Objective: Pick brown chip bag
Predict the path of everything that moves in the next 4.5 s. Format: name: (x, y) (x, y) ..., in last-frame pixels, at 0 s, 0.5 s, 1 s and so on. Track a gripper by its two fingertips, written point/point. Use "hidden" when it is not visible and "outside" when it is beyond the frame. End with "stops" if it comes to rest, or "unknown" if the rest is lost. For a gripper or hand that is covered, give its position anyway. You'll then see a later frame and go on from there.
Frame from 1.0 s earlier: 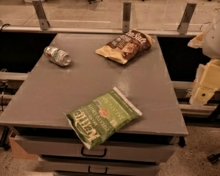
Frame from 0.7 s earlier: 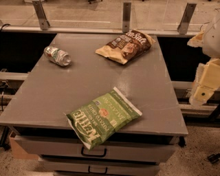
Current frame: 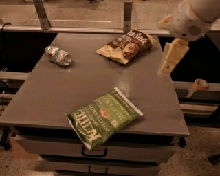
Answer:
brown chip bag: (126, 47) (126, 47) (126, 47) (126, 47) (126, 47) (126, 46) (125, 45) (125, 43) (124, 40) (118, 38)
robot gripper: (162, 75)/(159, 26) (139, 56)/(139, 14) (134, 49)/(135, 9) (134, 46)/(138, 8) (132, 48)/(143, 14) (131, 51)/(144, 24) (129, 52)/(141, 30) (128, 47)/(136, 31) (128, 40)/(131, 31) (122, 37)/(125, 28)

